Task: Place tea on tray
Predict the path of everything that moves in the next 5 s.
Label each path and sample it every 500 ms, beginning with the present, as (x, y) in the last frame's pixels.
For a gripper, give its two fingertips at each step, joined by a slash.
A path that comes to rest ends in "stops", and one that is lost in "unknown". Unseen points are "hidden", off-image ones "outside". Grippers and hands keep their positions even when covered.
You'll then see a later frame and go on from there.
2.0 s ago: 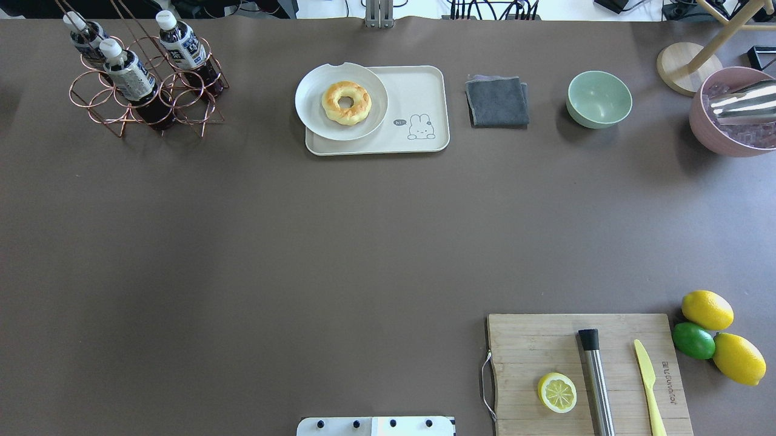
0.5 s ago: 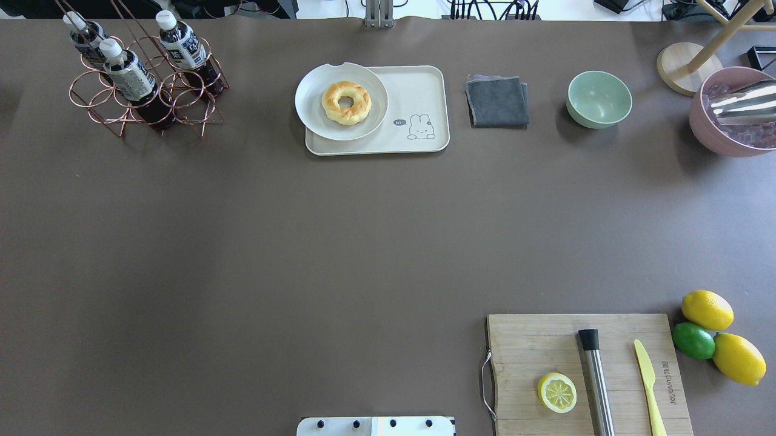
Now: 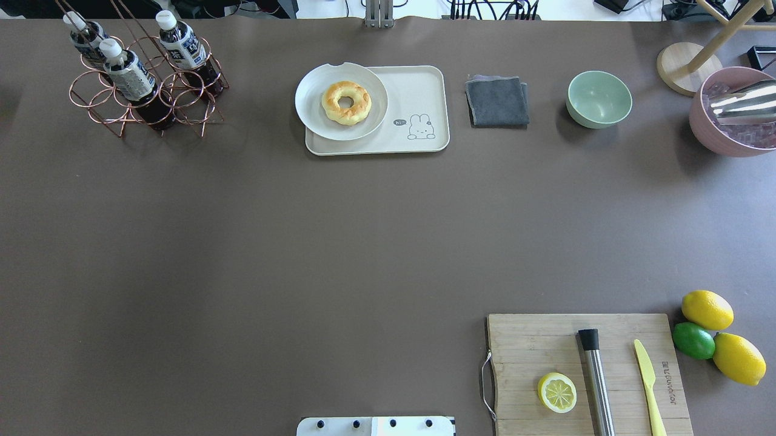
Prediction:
robot's left gripper: outside outside outside outside outside outside outside (9, 95)/(60, 102) (63, 79)/(118, 83) (93, 73)/(144, 82) (73, 49)/(125, 57)

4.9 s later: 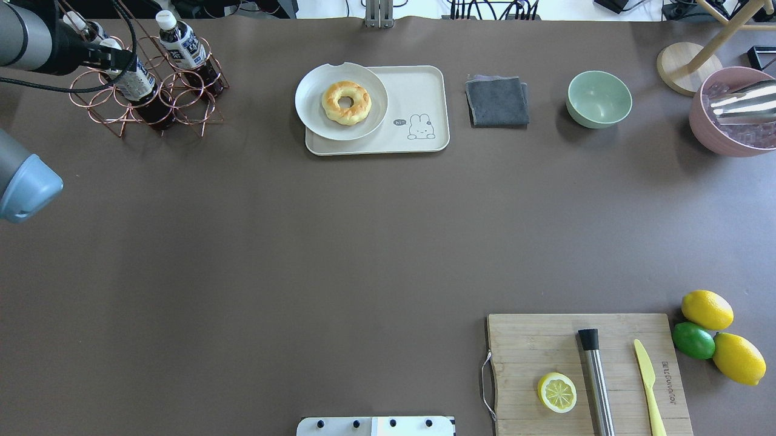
robot's left gripper: (76, 51)/(128, 60) (75, 39)/(124, 46) (93, 36)/(133, 42) (97, 35)/(136, 41) (98, 42)/(136, 48) (102, 50)/(130, 54) (102, 49)/(122, 52) (96, 46)/(126, 50) (97, 46)/(127, 51) (101, 48)/(125, 51) (96, 37)/(114, 40)

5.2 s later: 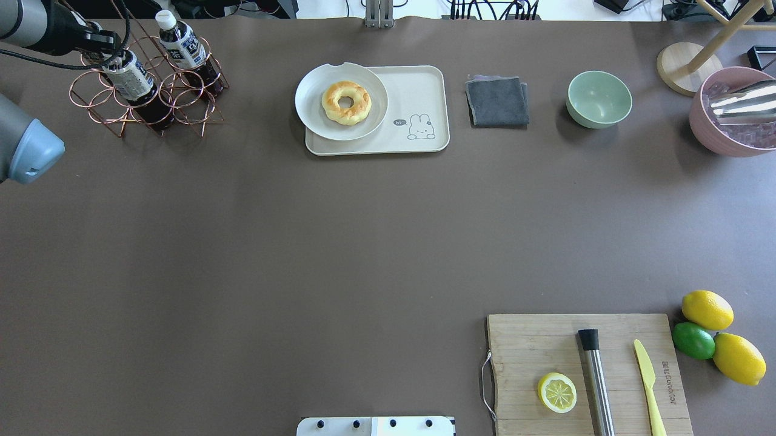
tea bottle with white cap: (139, 88) (93, 39) (71, 36) (117, 84) (242, 134) (359, 187) (379, 215) stops
robot's left gripper: (85, 21)/(103, 23) outside outside (93, 48)/(115, 49) (269, 117)/(290, 117) (351, 156)/(372, 156) (365, 179)/(386, 180) (367, 193)/(387, 194) (360, 195)/(391, 197) (350, 195)/(407, 198) (315, 137)/(376, 138)

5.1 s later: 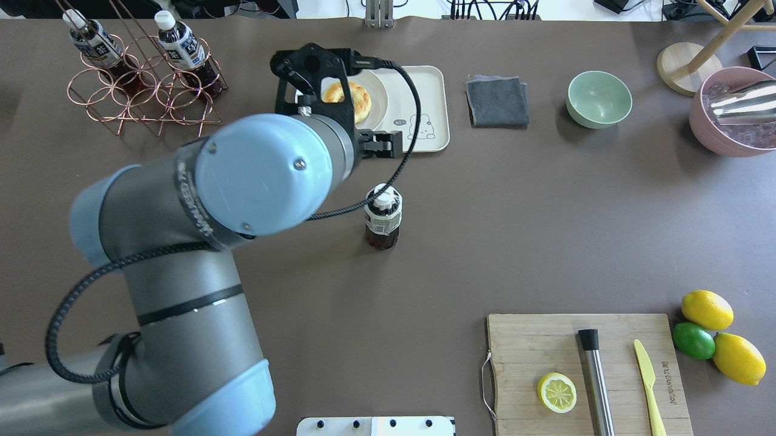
robot's left gripper: (299, 125)/(360, 125) (175, 59)/(233, 58) (12, 25)/(77, 23) outside outside outside outside outside stops
robot's right gripper: outside outside outside (722, 46)/(775, 49) (579, 40)/(640, 44) (511, 105)/(570, 99) (487, 133)/(545, 127) (430, 143)/(488, 138) (376, 163)/(434, 161) (363, 179)/(419, 177) (363, 185)/(408, 184)

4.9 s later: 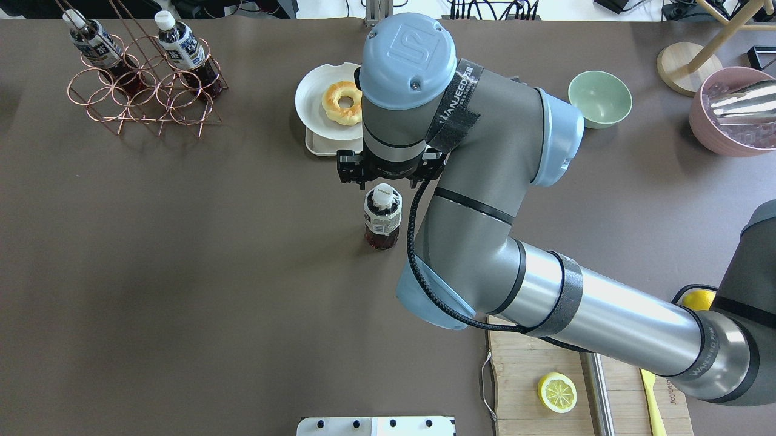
tea bottle with white cap: (383, 218) (383, 218) (383, 218) (383, 218) (399, 179) (417, 133) (433, 91) (436, 75) (429, 77) stops
robot's right gripper: (363, 185)/(409, 183) (364, 190)/(401, 189) (366, 194)/(399, 193) (371, 195)/(394, 194) (382, 163)/(402, 164) (425, 86)/(445, 87) (437, 43)/(455, 43) (428, 43)/(446, 43) (423, 50)/(440, 50) (413, 52)/(434, 52) (392, 37)/(441, 39)

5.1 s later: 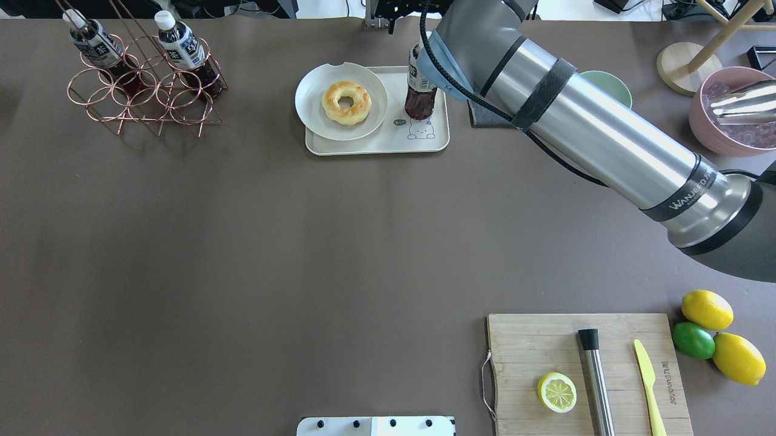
robot's right gripper: (392, 33)/(441, 36) (412, 29)/(469, 35) (545, 100)/(607, 94) (733, 139)/outside outside outside stops

